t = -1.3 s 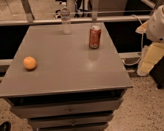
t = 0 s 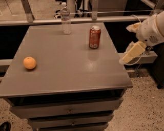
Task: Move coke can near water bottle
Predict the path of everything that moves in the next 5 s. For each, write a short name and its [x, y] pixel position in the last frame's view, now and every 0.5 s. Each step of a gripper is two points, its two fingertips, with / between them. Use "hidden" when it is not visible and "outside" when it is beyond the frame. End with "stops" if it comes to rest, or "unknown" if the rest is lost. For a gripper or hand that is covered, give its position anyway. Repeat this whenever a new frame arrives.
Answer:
red coke can: [95, 37] [95, 37] [95, 37] [95, 37] [95, 37] [98, 33] [100, 29] [100, 25] [89, 24] [79, 24] [76, 25]
robot gripper: [121, 62]/[127, 28] [109, 54]/[118, 26] [99, 48]/[110, 26] [93, 44]/[105, 26] [88, 39]/[99, 28] [91, 34]/[99, 26] [94, 29]/[101, 22] [94, 26]/[100, 19] [83, 24]/[90, 18] [74, 24]/[80, 18] [71, 25]/[77, 18]

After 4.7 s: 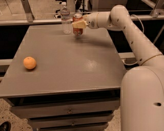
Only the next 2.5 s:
red coke can: [78, 25] [75, 25] stops
robot gripper: [72, 25]/[79, 18] [70, 25]/[76, 18] [68, 26]/[76, 18] [70, 26]/[80, 16] [77, 25]/[89, 12] [85, 23]/[97, 9]

